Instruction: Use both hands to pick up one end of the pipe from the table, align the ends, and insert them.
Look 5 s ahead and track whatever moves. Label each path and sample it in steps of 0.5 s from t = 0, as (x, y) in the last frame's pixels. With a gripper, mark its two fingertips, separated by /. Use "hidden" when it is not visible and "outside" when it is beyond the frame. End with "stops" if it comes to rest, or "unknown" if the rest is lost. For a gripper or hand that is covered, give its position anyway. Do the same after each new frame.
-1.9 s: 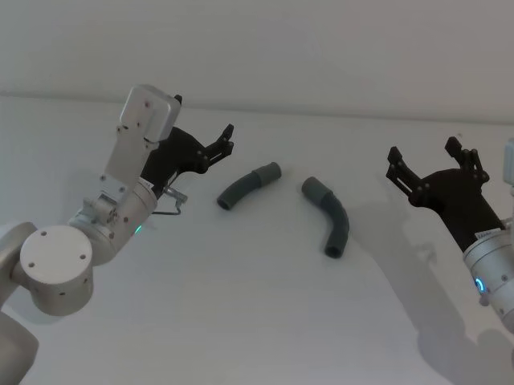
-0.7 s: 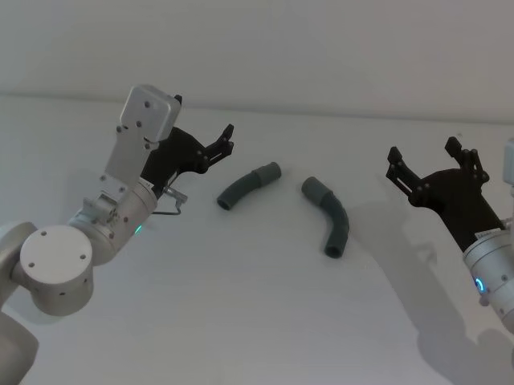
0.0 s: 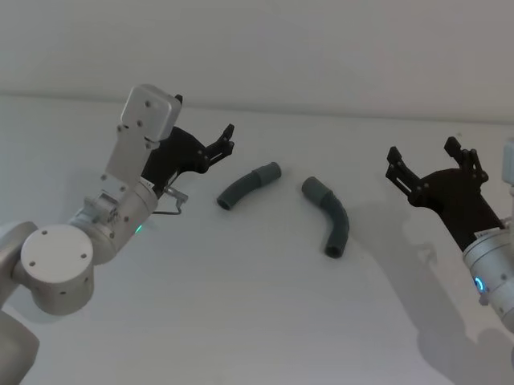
robot's left gripper: (181, 99)/(231, 128) (191, 99)/(239, 130) (208, 113)/(252, 146) (203, 134)/(244, 166) (214, 144)/(252, 175) (233, 151)/(268, 183) (234, 153)/(269, 183) (233, 157)/(268, 186) (236, 161)/(271, 189) (240, 164)/(268, 187) (247, 171)/(260, 181)
robot's right gripper: (392, 150)/(448, 138) (381, 149)/(434, 137) (362, 148)/(414, 135) (345, 158)/(395, 145) (330, 172)/(379, 158) (325, 187)/(372, 171) (317, 202)/(362, 184) (315, 209)/(359, 190) (314, 214)/(359, 195) (319, 212)/(353, 198) (329, 209)/(344, 202)

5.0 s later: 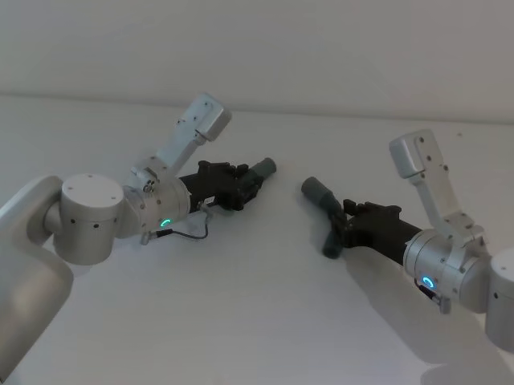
gray hose with translucent connector: (247, 181) (247, 181) (247, 181) (247, 181) (247, 181) (247, 181) (247, 181) (247, 181) (247, 181) (251, 170) (255, 152)
gray hose with wide socket: (330, 214) (333, 216) (334, 216) (332, 216) (331, 217) (331, 217) (331, 217) (332, 219) (334, 218) (347, 205) (374, 185)
robot's left gripper: (247, 171)/(260, 181) (248, 171)/(259, 180) (248, 171)/(259, 180) (248, 171)/(259, 180) (248, 171)/(259, 180) (248, 171)/(259, 180) (248, 171)/(259, 180) (248, 171)/(259, 180) (248, 171)/(259, 180) (251, 162)/(262, 173) (257, 137)/(267, 150)
robot's right gripper: (329, 209)/(344, 202) (336, 207)/(340, 206) (337, 207)/(339, 206) (328, 209)/(344, 202) (317, 214)/(354, 198) (313, 223)/(356, 203) (316, 222)/(351, 206) (326, 218)/(341, 211) (331, 217)/(338, 213) (340, 207)/(348, 204) (372, 181)/(380, 177)

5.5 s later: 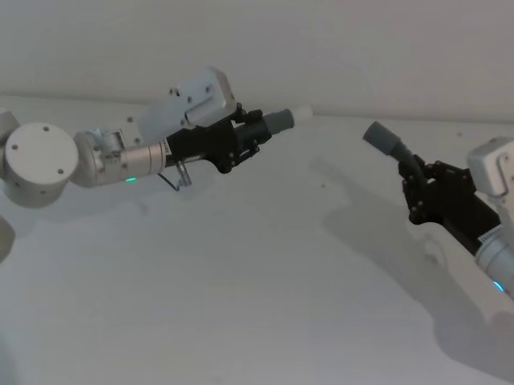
gray hose with translucent connector: (259, 132) (264, 131) (269, 130) (272, 130) (270, 132) stops
gray hose with wide socket: (405, 164) (401, 162) (398, 160) (397, 155) (400, 152) (400, 148) (393, 145) (388, 143) (384, 145) (380, 146) (377, 144)
robot's left gripper: (261, 117)/(268, 135) (266, 110)/(270, 130) (277, 114)/(281, 135) (281, 116)/(284, 136) (279, 120)/(282, 140) stops
robot's right gripper: (401, 164)/(409, 159) (417, 154)/(426, 148) (395, 164)/(403, 157) (393, 155)/(401, 148) (396, 153)/(404, 145) (394, 151)/(401, 143) (386, 149)/(392, 140) (382, 144)/(388, 136) (378, 147)/(383, 139) (372, 150)/(378, 141) (369, 149)/(375, 140)

